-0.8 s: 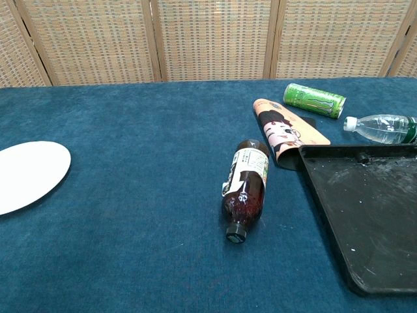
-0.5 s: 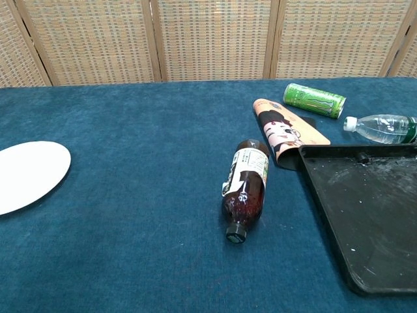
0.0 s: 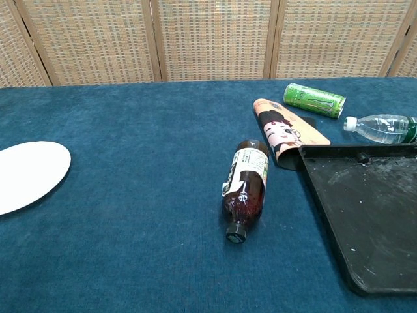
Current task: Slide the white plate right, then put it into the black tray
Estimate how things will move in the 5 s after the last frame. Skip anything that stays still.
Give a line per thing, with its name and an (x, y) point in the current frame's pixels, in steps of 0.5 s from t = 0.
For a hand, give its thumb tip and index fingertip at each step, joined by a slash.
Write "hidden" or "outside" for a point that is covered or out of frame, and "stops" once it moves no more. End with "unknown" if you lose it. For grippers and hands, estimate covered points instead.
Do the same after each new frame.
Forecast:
white plate: (15, 178) (15, 178) (16, 177) (23, 162) (25, 133) (105, 139) (171, 173) (181, 202) (173, 219) stops
left hand: outside outside (0, 189)/(2, 174) outside outside outside (122, 197)/(119, 185) (125, 231)/(156, 184) (89, 215)/(146, 123) (42, 181)/(93, 95) outside

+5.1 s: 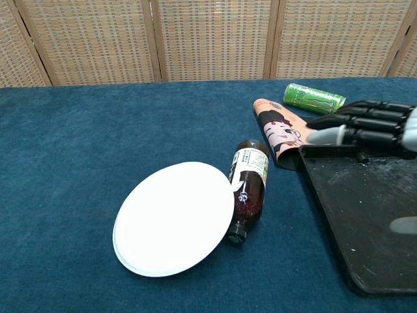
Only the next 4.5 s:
white plate: (173, 219) (173, 219) (173, 219) (173, 219) (161, 213) (173, 174) (281, 75) (357, 109) (390, 143) (402, 185)
right hand: (392, 226)/(309, 139) (289, 263)/(187, 209) (248, 268)/(153, 231) (207, 241)/(169, 229) (191, 220)/(176, 219) (187, 155)/(177, 156) (310, 41)/(297, 44) (388, 86)/(376, 92) (414, 122)/(412, 128) outside

